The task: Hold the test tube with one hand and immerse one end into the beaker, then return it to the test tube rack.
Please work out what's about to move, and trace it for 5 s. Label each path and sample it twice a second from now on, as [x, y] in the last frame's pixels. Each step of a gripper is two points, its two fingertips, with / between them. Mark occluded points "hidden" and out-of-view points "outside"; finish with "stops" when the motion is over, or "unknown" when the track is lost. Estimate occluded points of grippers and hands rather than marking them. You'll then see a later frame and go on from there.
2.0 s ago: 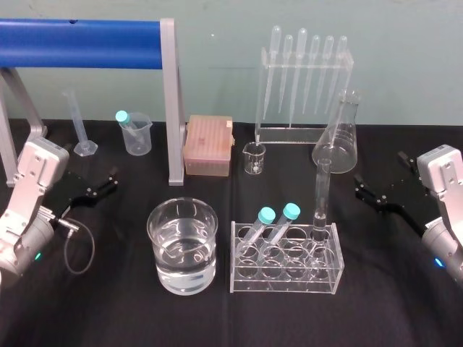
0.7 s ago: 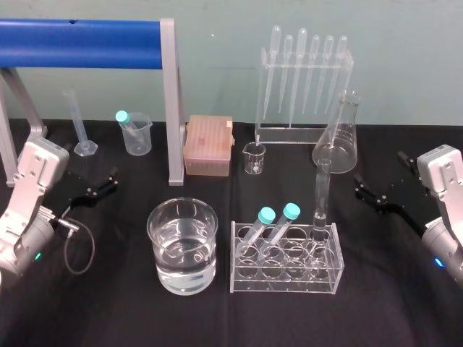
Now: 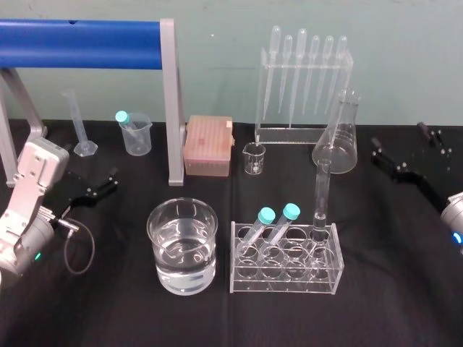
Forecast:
robot's right gripper: [372, 139]/[415, 125] [353, 113]/[394, 91] [329, 143]/[363, 118] [314, 165]/[345, 140] [307, 170]/[338, 148] [297, 175]/[328, 155] [294, 179]/[325, 159] [296, 179]/[326, 159] [298, 179]/[329, 159] [299, 178]/[328, 159] [306, 173]/[321, 163]

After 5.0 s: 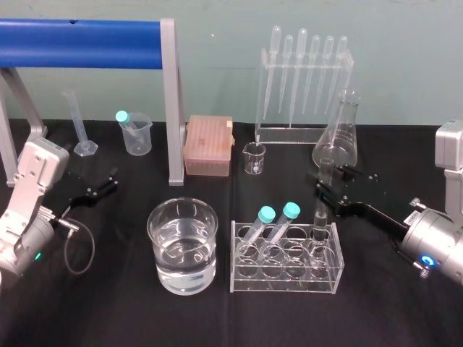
glass test tube: [322, 208] [324, 206] [328, 189] [332, 172] [330, 161] [324, 155] [320, 152] [320, 152] [320, 151] [318, 150] [295, 132]
robot's right gripper: [306, 173]/[321, 163] [311, 171]/[318, 166] [308, 169]/[316, 164] [318, 142]/[326, 136] [319, 108]/[328, 101] [308, 117]/[316, 110] [309, 116]/[317, 109] [309, 116]/[317, 109] [309, 116]/[317, 109] [309, 116]/[317, 109] [279, 95]/[286, 86]

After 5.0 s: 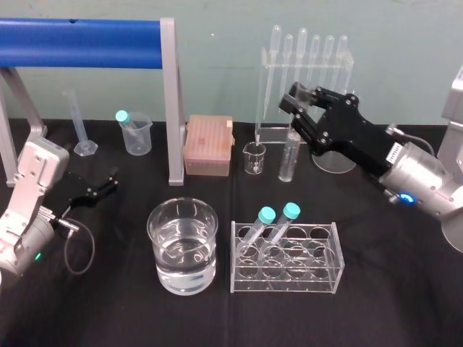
glass test tube: [295, 132] [234, 126] [207, 153] [191, 176] [180, 194] [176, 201] stops
robot's right gripper: [279, 95]/[286, 86] [217, 91]/[222, 80] [188, 119]/[191, 107] [170, 143]/[173, 132] [155, 165]/[158, 154] [149, 174]/[152, 164] stops

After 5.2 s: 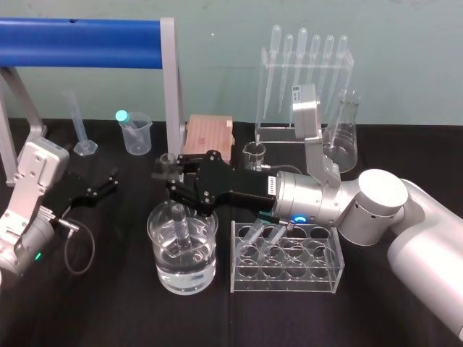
glass test tube: [176, 203] [176, 203] [176, 203] [176, 203] [176, 203] [176, 203] [176, 203] [176, 203] [177, 200] [188, 173] [236, 107]
robot's right gripper: [150, 177]/[153, 166] [150, 177]/[153, 166] [150, 177]/[153, 166] [150, 177]/[153, 166] [150, 177]/[153, 166] [150, 177]/[153, 166] [150, 177]/[153, 166] [150, 177]/[153, 166] [150, 177]/[153, 166] [159, 144]/[162, 133] [226, 56]/[232, 45]

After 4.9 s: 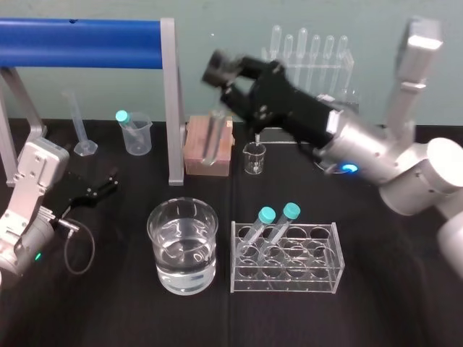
glass test tube: [220, 108] [300, 102] [351, 134] [348, 161] [337, 180] [331, 189] [323, 199] [318, 207] stops
robot's right gripper: [208, 65]/[213, 54] [295, 59]/[303, 51] [344, 88]/[353, 81] [339, 119]/[347, 113] [326, 139]/[334, 134] [317, 150]/[325, 145] [307, 165]/[314, 159] [300, 171]/[307, 166] [300, 171]/[308, 164] [293, 175]/[313, 158] [290, 178]/[317, 156]

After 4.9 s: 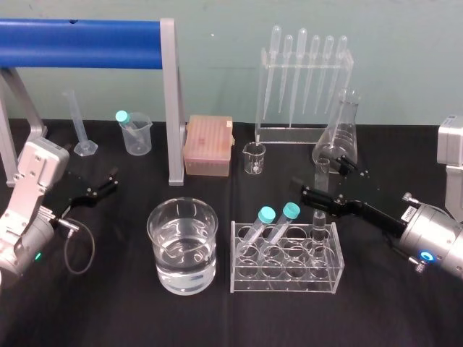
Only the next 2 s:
robot's right gripper: [290, 178]/[317, 156] [324, 124]/[361, 100] [354, 157]/[392, 146] [332, 171]/[366, 159] [334, 170]/[368, 158]

